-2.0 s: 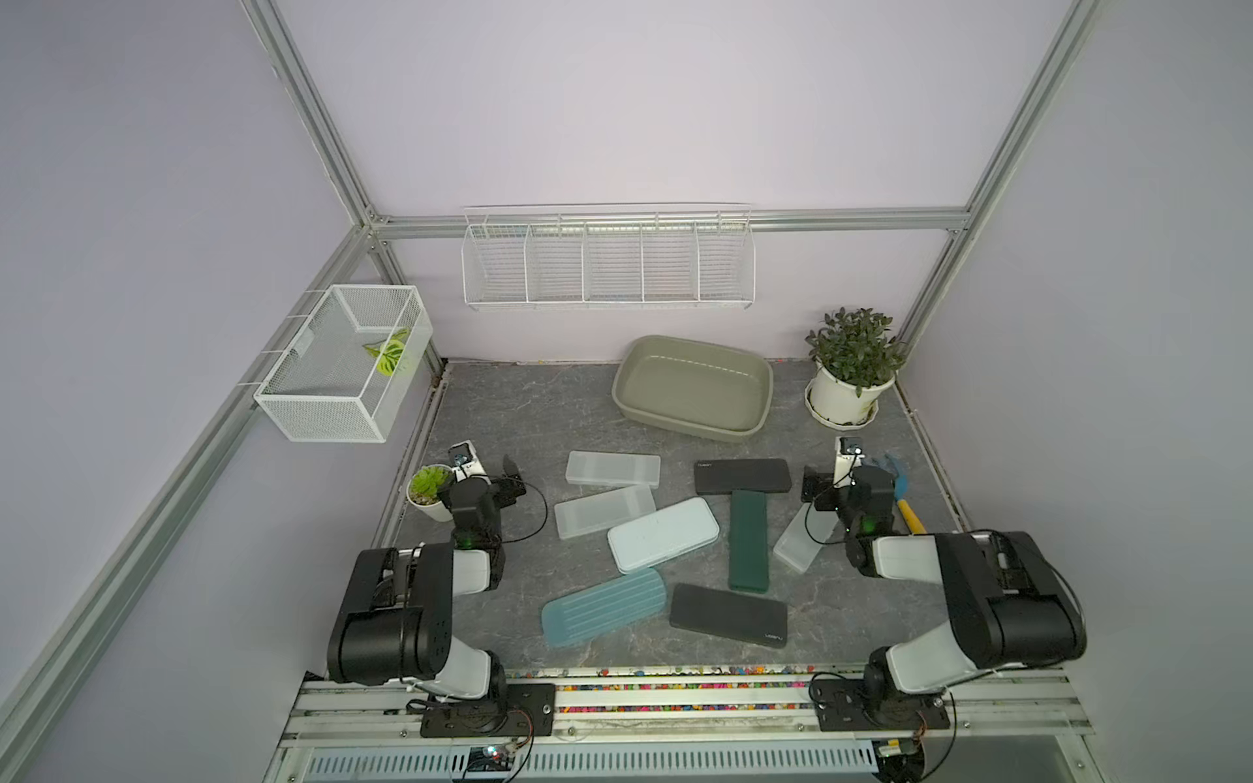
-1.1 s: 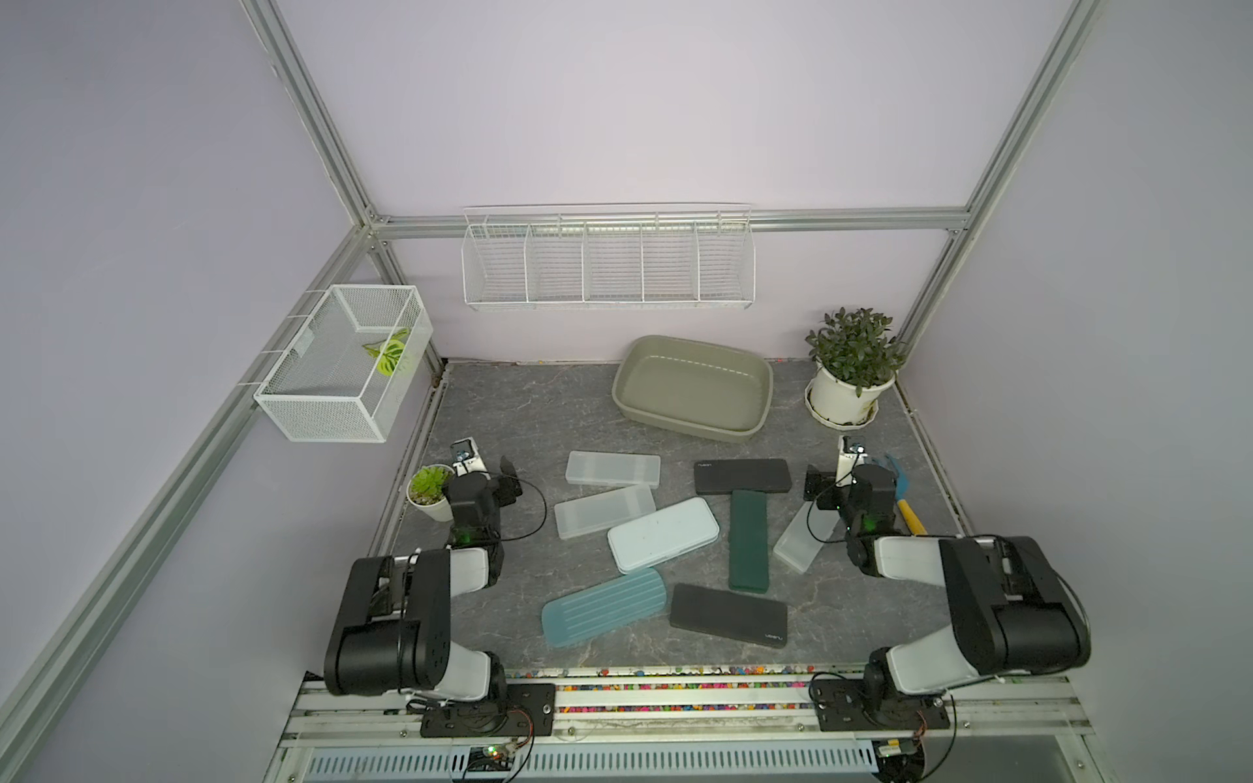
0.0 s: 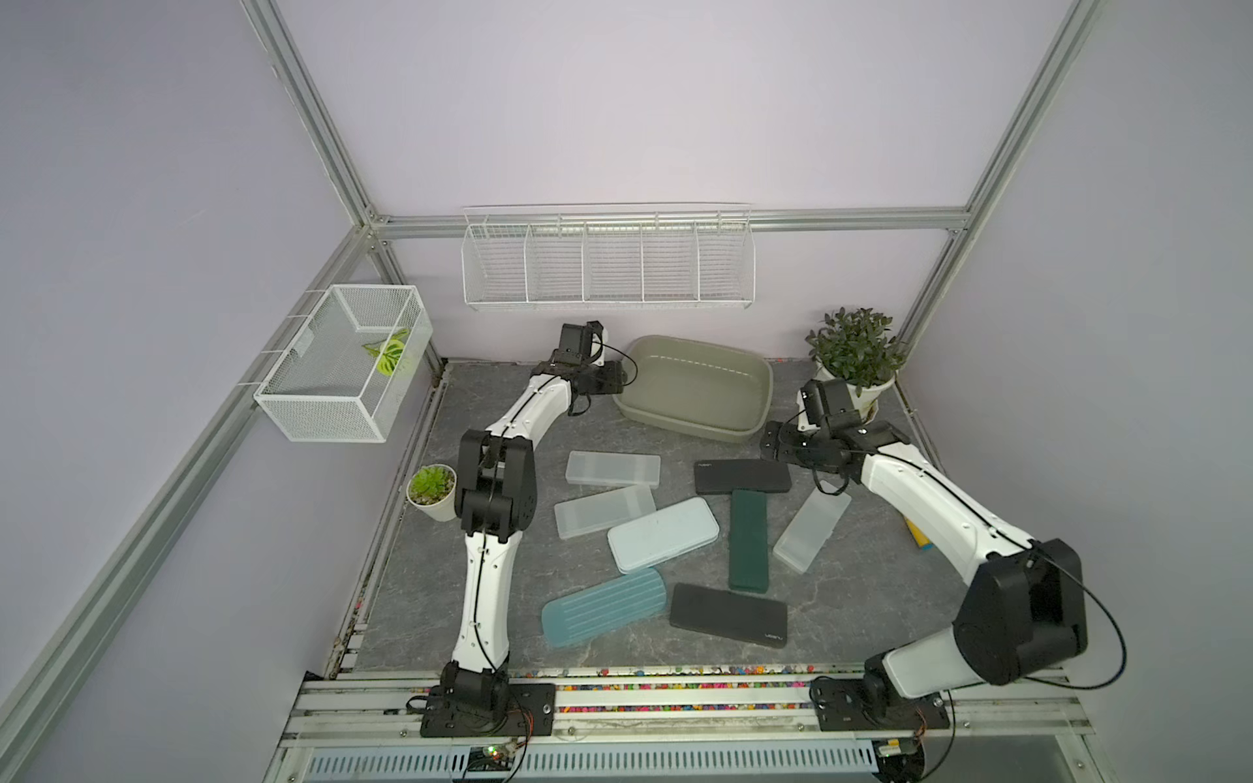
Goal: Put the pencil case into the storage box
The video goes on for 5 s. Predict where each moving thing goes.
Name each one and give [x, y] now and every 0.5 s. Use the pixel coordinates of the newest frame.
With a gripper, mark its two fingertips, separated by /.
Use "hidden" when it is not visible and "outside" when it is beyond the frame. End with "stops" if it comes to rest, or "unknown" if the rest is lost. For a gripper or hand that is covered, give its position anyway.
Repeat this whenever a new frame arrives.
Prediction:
olive storage box: [693, 386] [693, 386] [681, 390] [681, 390] [685, 393] [671, 413] [656, 419] stops
translucent pencil case: [812, 527] [812, 527] [812, 527] [812, 527] [812, 527] [812, 527] [812, 527] [812, 527] [816, 530] [813, 478] [718, 423]
pale blue pencil case: [664, 534] [664, 534] [664, 534] [664, 534] [664, 534] [664, 544] [666, 552] stops
translucent pencil case: [613, 470] [613, 470] [613, 470] [613, 470] [613, 470] [608, 473] [601, 484] stops
left gripper: [589, 388]/[621, 388] [607, 395]/[630, 397] [605, 391]/[619, 393] [603, 393]/[615, 395] [603, 403]/[613, 405] [587, 429]/[596, 431] [576, 444]/[585, 446] [566, 460]/[578, 462] [550, 446]/[582, 448] [539, 435]/[572, 437] [507, 437]/[542, 438]
right gripper: [764, 446]/[795, 460] [764, 454]/[795, 468] [765, 454]/[797, 468] [765, 454]/[797, 468] [765, 456]/[797, 470] [770, 469]/[803, 484] [781, 482]/[820, 505] [789, 509]/[844, 542] [793, 521]/[842, 554] [790, 476]/[837, 497] [701, 435]/[742, 438]

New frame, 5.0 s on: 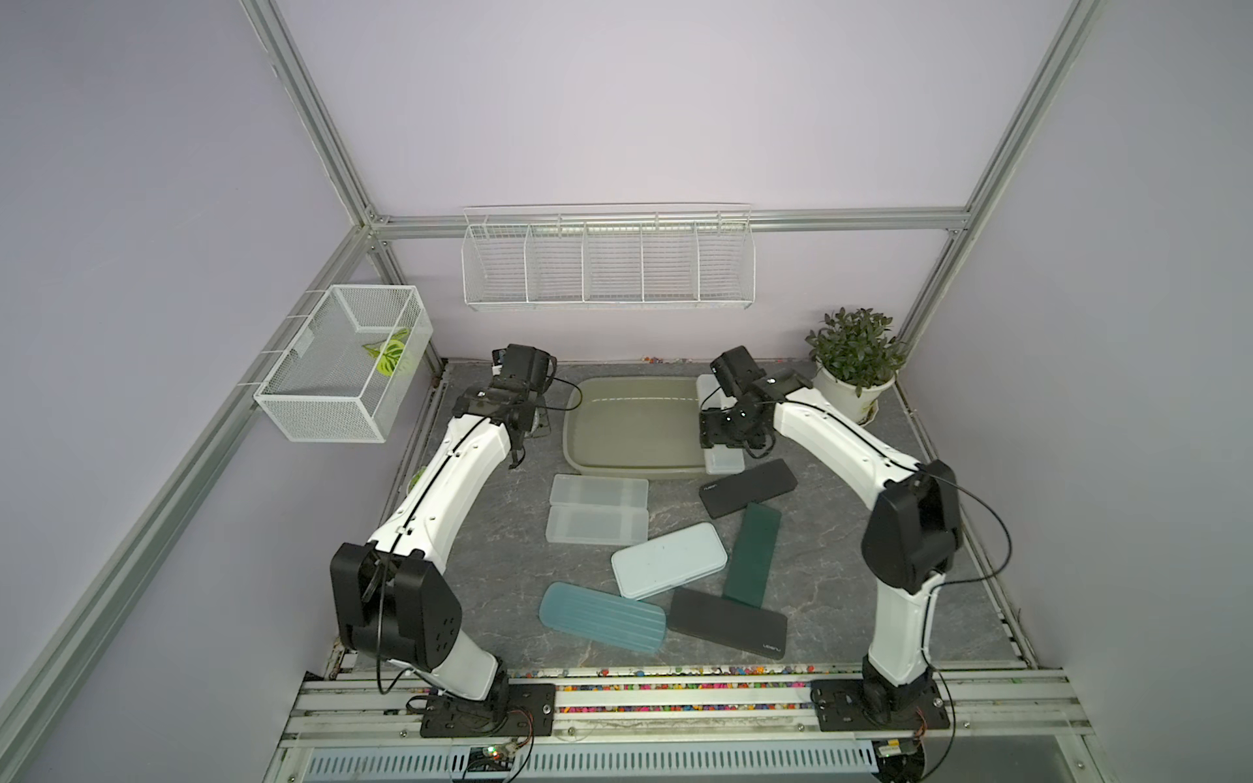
translucent pencil case: [718, 423] [679, 411] [691, 431] stops
black pencil case: [726, 621] [726, 621] [726, 621] [726, 621] [726, 621] [726, 621] [727, 621] [730, 626] [721, 607] [696, 487] [656, 407]
left gripper: [507, 437]/[542, 438] [497, 456]/[533, 458] [501, 465]/[536, 467] [509, 476]/[545, 478] [532, 519]/[574, 521] [530, 527]/[575, 523] [527, 527]/[572, 523] [527, 530]/[572, 526] [528, 522]/[572, 517] [532, 500]/[575, 493] [525, 487]/[568, 480]
right gripper: [701, 435]/[742, 438] [662, 423]/[701, 425] [670, 436]/[713, 438] [683, 440]/[728, 442] [715, 490]/[753, 485] [713, 602]/[737, 573] [699, 631]/[721, 596] [697, 643]/[711, 599] [689, 620]/[708, 580] [672, 491]/[705, 470] [636, 405]/[675, 401]

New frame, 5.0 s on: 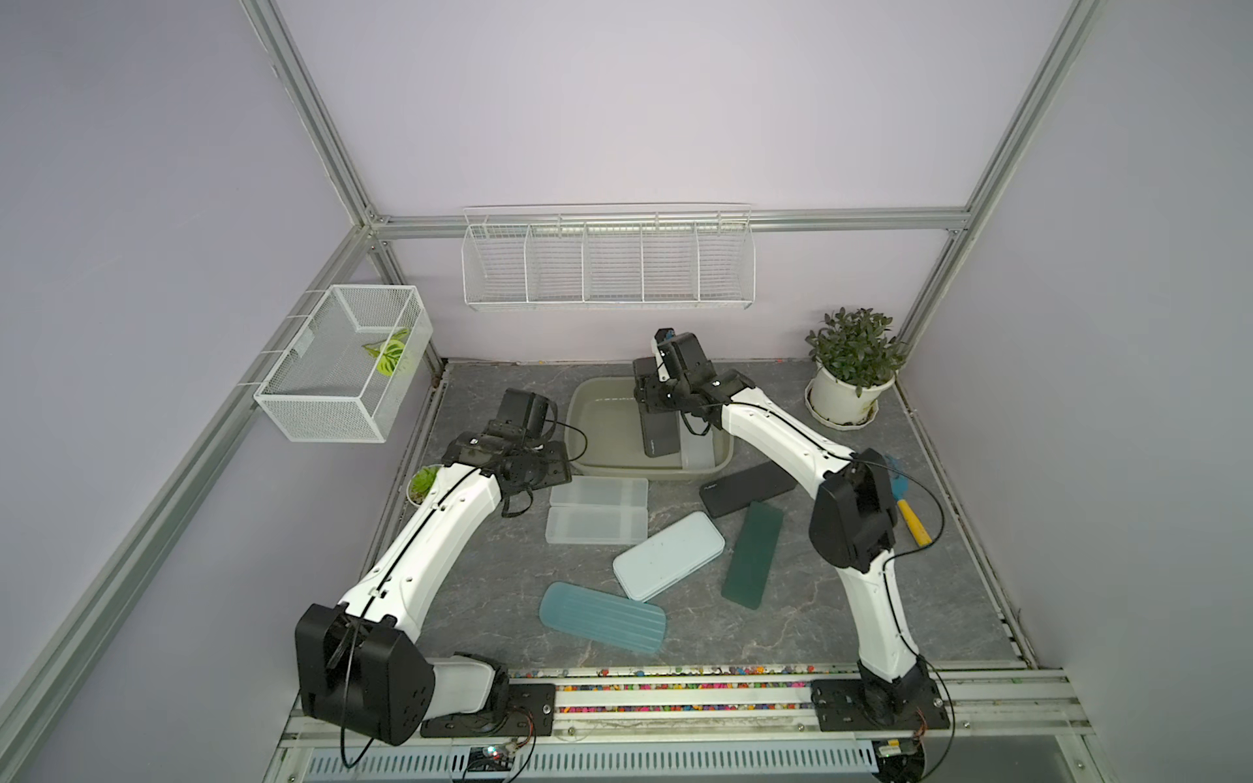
black pencil case: [656, 407] [646, 403] [656, 424] [662, 429] stops
dark green pencil case: [752, 556] [752, 556] [752, 556] [752, 556] [752, 556] [752, 556] [752, 556] [752, 556] [752, 556] [741, 544] [687, 484]
left gripper: [525, 487]/[568, 480] [523, 485]/[566, 478] [525, 484]/[568, 478] [525, 481]/[568, 475] [543, 496]/[585, 493] [580, 538]/[623, 540] [656, 529]/[693, 544] [740, 534]/[779, 552] [734, 551]/[780, 569] [721, 542]/[764, 560] [668, 484]/[709, 494]
right gripper: [636, 405]/[675, 401] [628, 398]/[665, 396] [636, 417]/[673, 415] [641, 421]/[679, 419] [672, 428]/[714, 427] [732, 476]/[769, 476] [787, 484]/[818, 499] [832, 487]/[863, 509] [834, 494]/[866, 516] [833, 497]/[864, 518] [818, 485]/[850, 507]

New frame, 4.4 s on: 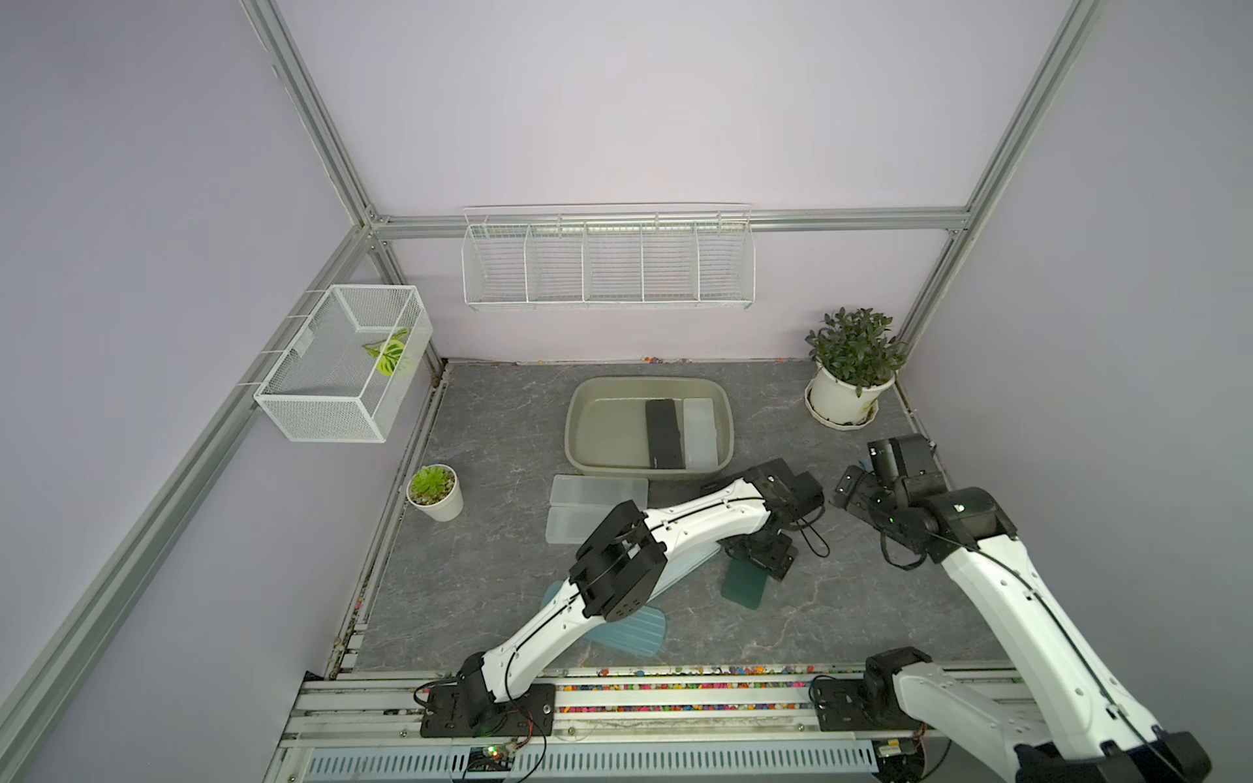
dark green pencil case: [752, 556] [698, 496] [644, 435] [623, 419] [626, 431] [635, 431] stops
left gripper: [732, 554]/[775, 574] [678, 495]/[720, 507] [625, 437]/[664, 441] [604, 421]/[643, 423] [607, 431]/[645, 433] [615, 432]/[652, 434] [615, 431]/[656, 433] [589, 460]/[629, 472] [586, 581]/[597, 615] [593, 603]/[591, 650] [598, 601]/[593, 652]
right gripper: [836, 499]/[867, 521] [821, 488]/[853, 509] [807, 476]/[838, 498] [798, 471]/[830, 492] [795, 470]/[826, 492] [795, 474]/[826, 495] [797, 476]/[828, 497] [801, 480]/[832, 501] [799, 502]/[830, 524] stops

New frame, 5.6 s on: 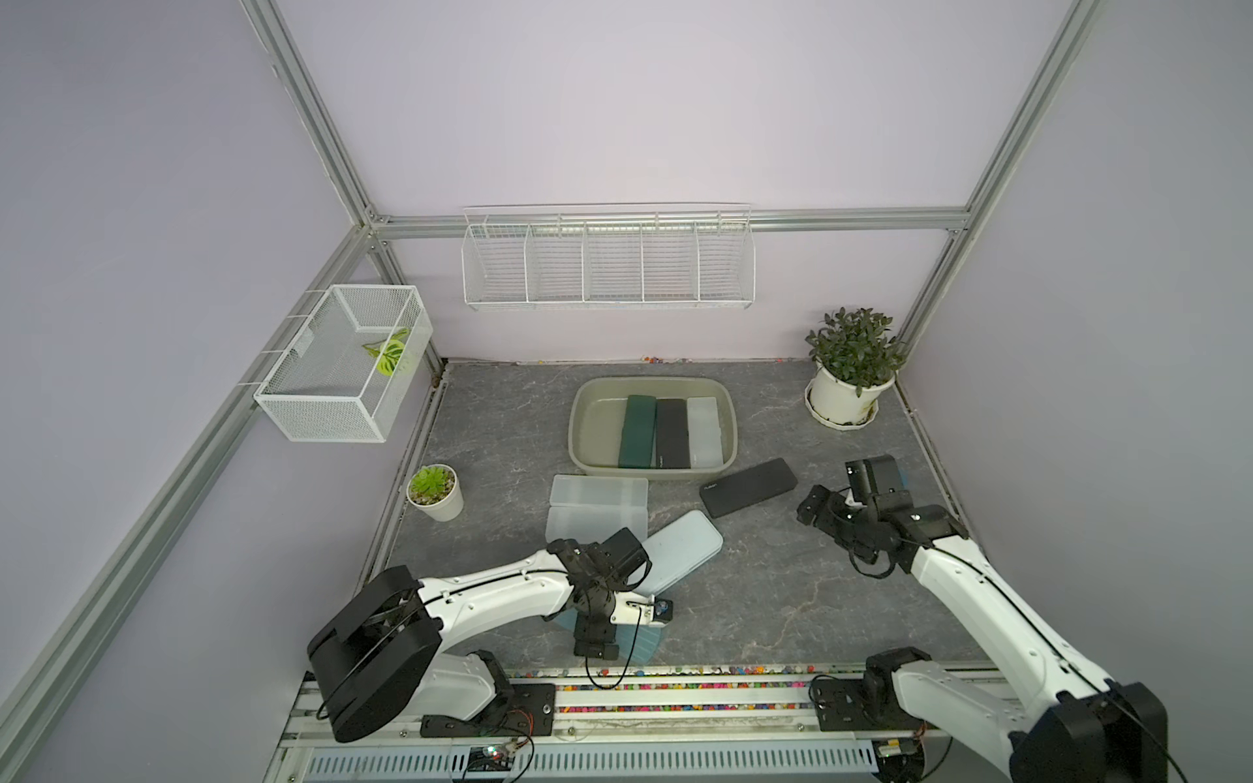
ribbed teal pencil case: [601, 626] [595, 624] [595, 564] [618, 431] [614, 414] [606, 429] stops
left gripper: [601, 605]/[593, 654] [597, 601]/[593, 650] [591, 546]/[595, 601] [601, 420]/[631, 446] [598, 404]/[635, 415] [593, 415]/[630, 422] [593, 420]/[630, 428] [590, 404]/[633, 412] [579, 368]/[620, 374] [547, 391]/[588, 397] [528, 390]/[569, 393]
right gripper: [797, 515]/[828, 536] [797, 515]/[828, 536] [797, 515]/[828, 536] [790, 499]/[821, 521] [784, 486]/[817, 511] [781, 484]/[814, 509] [781, 484]/[814, 509] [778, 478]/[814, 508] [762, 456]/[804, 503] [739, 459]/[774, 505] [737, 462]/[767, 506]

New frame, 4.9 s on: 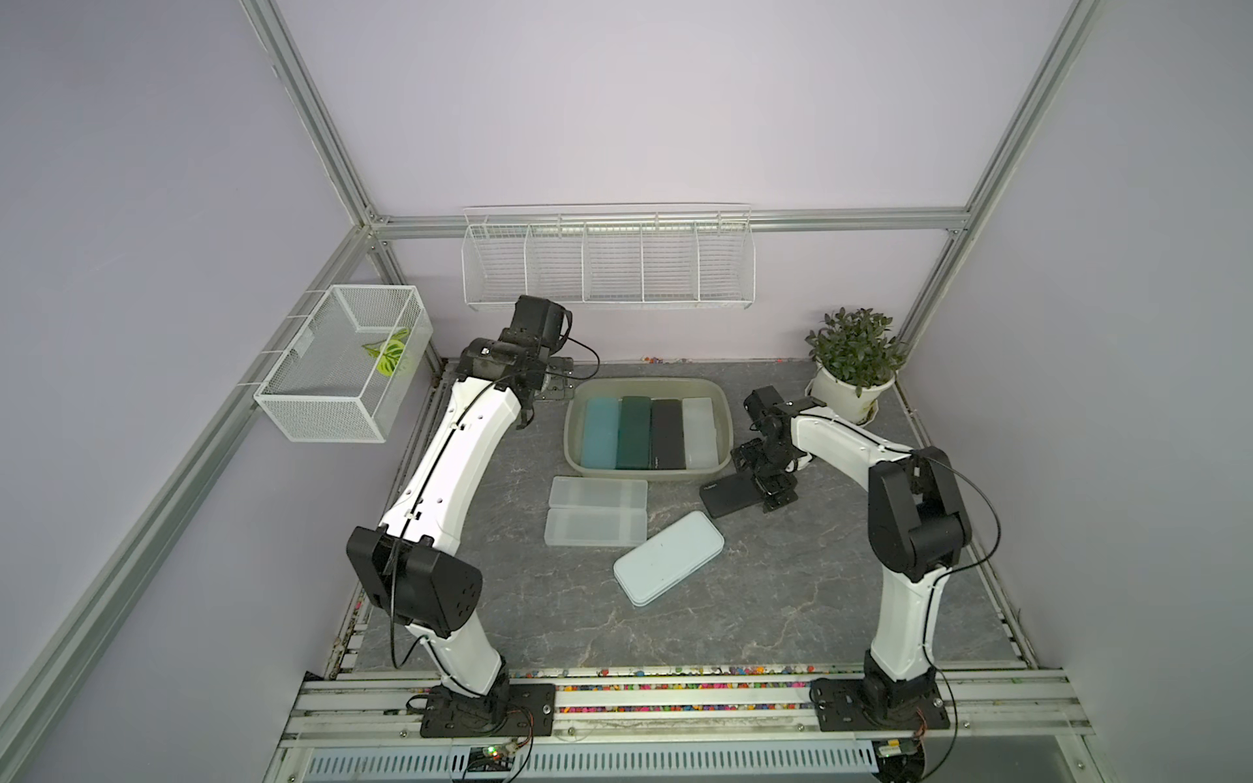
black pencil case: [748, 487] [748, 483] [756, 480] [769, 482] [771, 482] [773, 475] [711, 411] [690, 420] [696, 429] stops
left gripper: [529, 390]/[570, 393] [525, 390]/[566, 393] [523, 389]/[565, 393] [527, 388]/[568, 391] [529, 390]/[570, 393] [525, 393]/[567, 397] [512, 409]/[553, 413] [504, 421]/[545, 425] [503, 423]/[544, 427] [503, 436]/[542, 435] [501, 458]/[538, 449]
right gripper: [736, 462]/[767, 507] [739, 461]/[765, 502] [749, 460]/[772, 499] [762, 460]/[787, 497] [760, 464]/[785, 501] [755, 461]/[792, 485] [693, 408]/[732, 414] [671, 419]/[712, 421] [676, 425]/[720, 428] [691, 422]/[734, 427] [710, 418]/[750, 424]

